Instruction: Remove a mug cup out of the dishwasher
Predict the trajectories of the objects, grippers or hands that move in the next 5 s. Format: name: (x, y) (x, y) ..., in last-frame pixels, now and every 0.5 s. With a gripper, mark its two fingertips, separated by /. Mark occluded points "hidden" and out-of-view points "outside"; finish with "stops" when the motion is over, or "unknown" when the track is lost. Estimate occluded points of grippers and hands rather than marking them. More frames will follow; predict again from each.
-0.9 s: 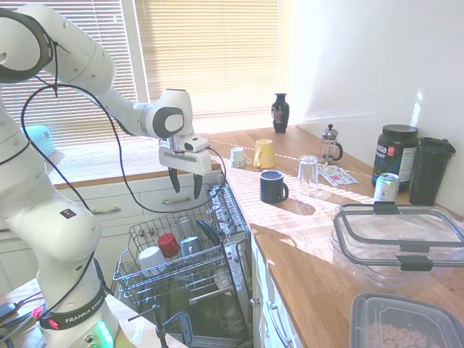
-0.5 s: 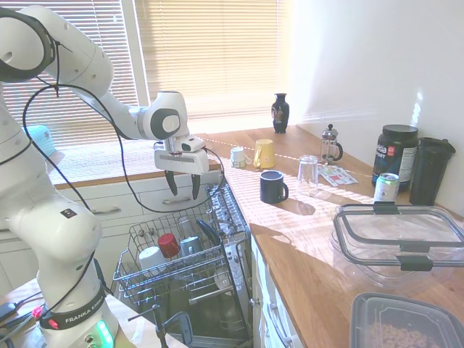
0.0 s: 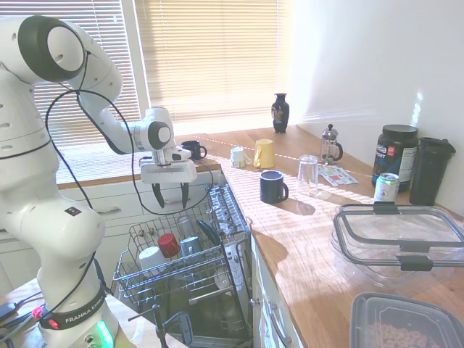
gripper: (185, 206)/(165, 206) (174, 218)/(153, 221) (158, 232)/(138, 236) (151, 240)/(132, 244) (158, 245)/(139, 250) (162, 252)/(143, 257) (162, 256)/(143, 261) (162, 260)/(143, 266) (161, 258)/(146, 264) (160, 259)/(152, 262) (160, 257)/(159, 257)

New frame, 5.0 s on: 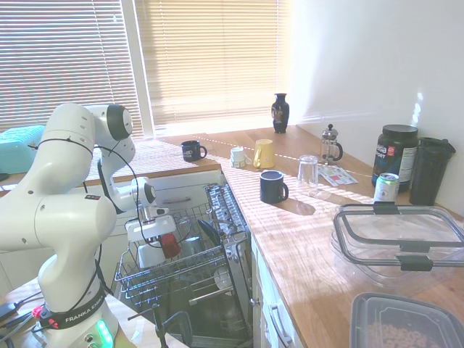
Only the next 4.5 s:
white mug: (152, 254) (154, 233) (171, 197) (198, 165) (226, 160) (245, 168) (250, 173) (253, 176) stops
gripper: (160, 257)/(159, 257) (162, 235)/(160, 235) (174, 196)/(174, 196) (208, 166)/(207, 166) (237, 160)/(236, 161) (255, 168)/(254, 168) (259, 175)/(258, 175) (263, 176)/(262, 176) (268, 168)/(260, 169) (267, 148)/(252, 149)

